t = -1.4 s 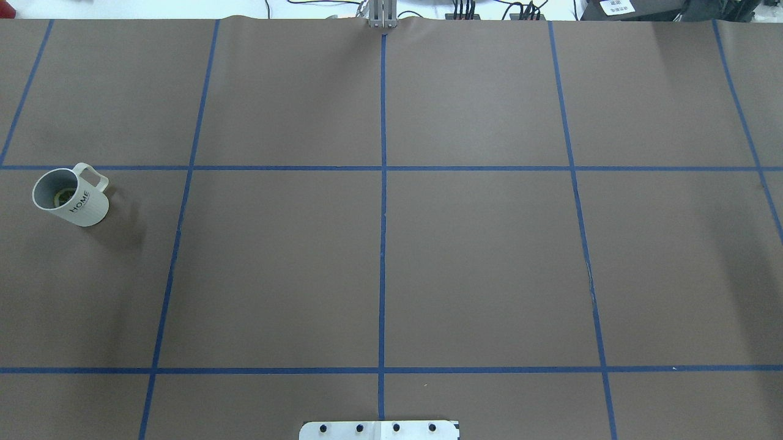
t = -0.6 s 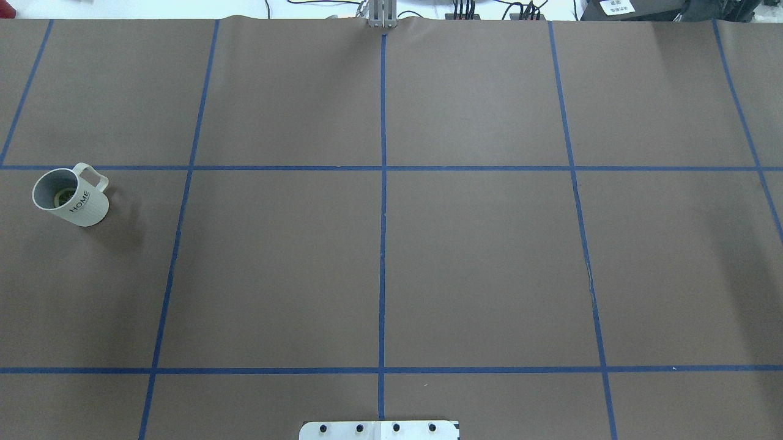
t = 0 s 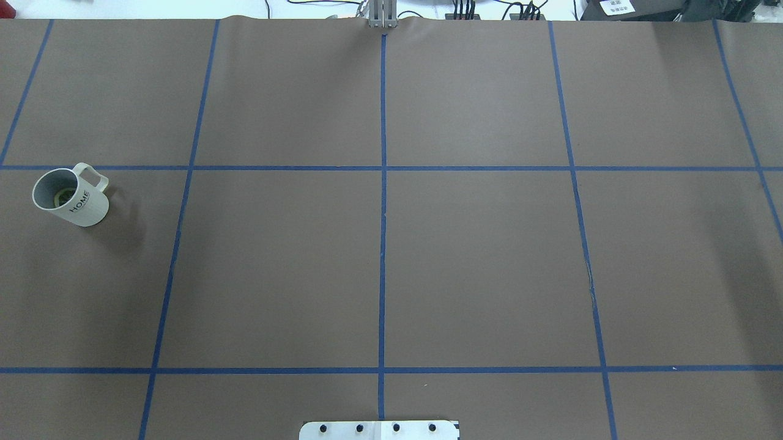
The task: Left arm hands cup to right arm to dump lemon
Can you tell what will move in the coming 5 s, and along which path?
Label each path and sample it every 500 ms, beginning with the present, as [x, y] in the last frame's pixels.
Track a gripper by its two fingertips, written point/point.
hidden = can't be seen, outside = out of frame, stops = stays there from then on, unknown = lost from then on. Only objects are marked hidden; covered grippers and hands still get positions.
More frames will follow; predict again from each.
white mug: [72, 197] [72, 197] [72, 197] [72, 197] [72, 197] [72, 197] [75, 192] [76, 162] [83, 117] [146, 78] [211, 73]
robot's left gripper: outside outside outside/[43, 183] [6, 186]/[51, 187] [15, 186]/[59, 187] [28, 190]/[59, 191] [44, 192]/[56, 192] [47, 169]/[49, 169] [58, 108]/[60, 107] [112, 66]/[114, 65] [192, 88]/[193, 87]
robot's right gripper: outside outside outside outside outside outside outside outside outside [723, 131]/[763, 122] [606, 98]/[647, 88]

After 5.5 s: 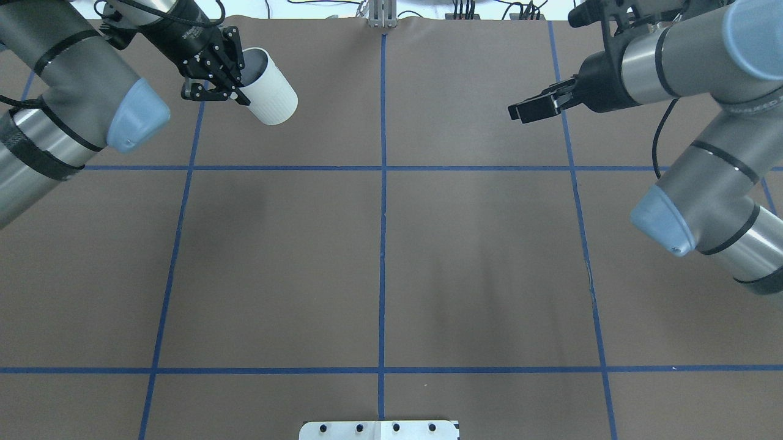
white mug: [266, 86] [302, 89] [343, 98] [383, 107] [401, 114] [404, 121] [409, 128] [414, 132] [418, 135] stops
robot's left gripper: [247, 102]/[248, 101] [291, 106]/[292, 104] [342, 112]/[343, 110] [380, 125]/[381, 123] [382, 130]/[383, 128] [384, 135]/[385, 133] [391, 145]/[392, 143] [395, 149]/[396, 147] [399, 153]/[400, 151] [404, 161]/[405, 159] [406, 162]/[407, 160]
robot's right gripper: [509, 113]/[547, 93] [435, 148]/[473, 121] [396, 172]/[437, 141] [389, 178]/[430, 145] [399, 174]/[439, 139] stops

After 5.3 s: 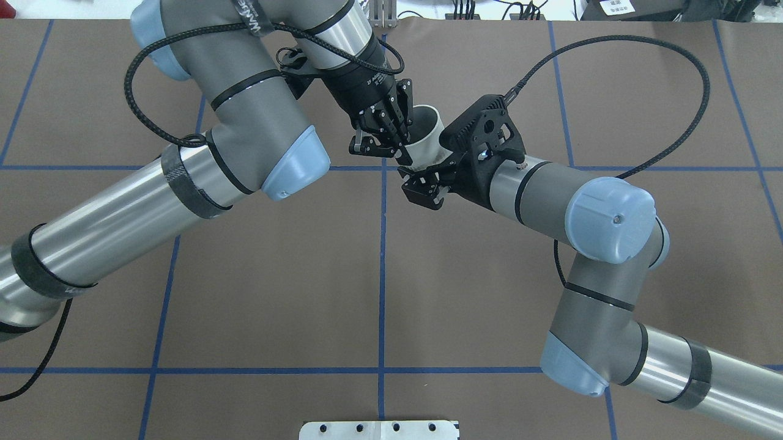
white mug: [422, 139] [423, 139] [426, 139] [462, 131] [546, 115] [657, 97] [732, 84] hidden hidden hidden hidden
robot's left gripper: [406, 162]/[407, 160] [407, 165]/[411, 157] [385, 181]/[410, 140] [364, 152]/[394, 103] [317, 123]/[352, 76] [279, 124]/[319, 84] [257, 123]/[299, 88] stops
robot's right gripper: [401, 170]/[441, 136] [401, 167]/[439, 137] [404, 168]/[442, 139] [432, 167]/[469, 138] [509, 125]/[550, 100] [625, 90]/[675, 66] [744, 122]/outside outside outside outside outside

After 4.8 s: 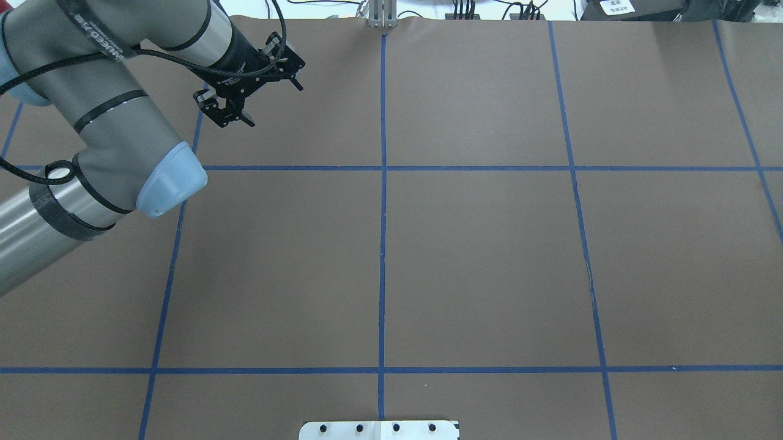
robot's left gripper: [253, 120]/[297, 88] [252, 117]/[296, 85] [250, 114]/[294, 83] [251, 112]/[295, 82] [252, 111]/[297, 82] [252, 108]/[298, 79] [250, 102]/[297, 76] [250, 97]/[297, 73] stops

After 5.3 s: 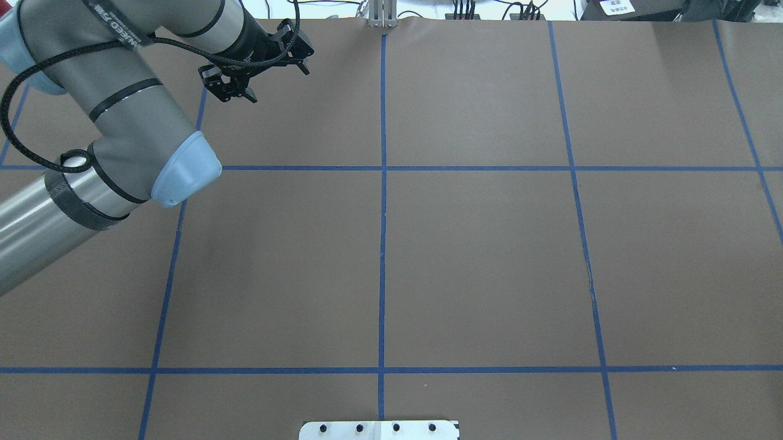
robot's left gripper: [256, 96]/[303, 71] [256, 96]/[303, 72] [257, 98]/[305, 74] [259, 100]/[306, 76] [258, 102]/[306, 77] [258, 104]/[305, 79] [259, 105]/[306, 80] [259, 113]/[306, 89] [257, 120]/[303, 97] stops
robot's right gripper: outside outside outside outside outside outside outside outside outside outside [627, 65]/[673, 51]

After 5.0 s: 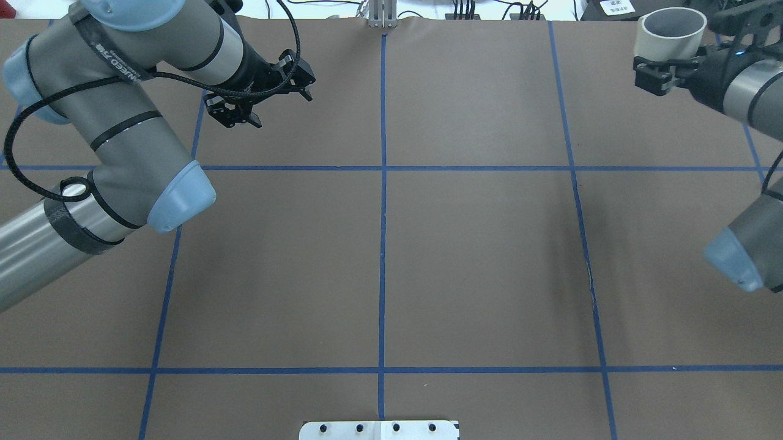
white mug: [669, 42] [540, 92] [488, 113] [468, 117] [455, 116] stops
robot's left gripper: [261, 121]/[306, 97] [269, 126]/[315, 100] [293, 124]/[340, 96] [337, 113]/[386, 79] [380, 115]/[430, 82] [398, 117]/[441, 89] [411, 133]/[449, 109] [417, 136]/[445, 118] [422, 133]/[441, 122] [425, 132]/[439, 124] [431, 128]/[434, 126]
robot's right gripper: [637, 62]/[683, 48] [512, 114]/[558, 96] [465, 136]/[510, 116] [443, 138]/[487, 116] stops

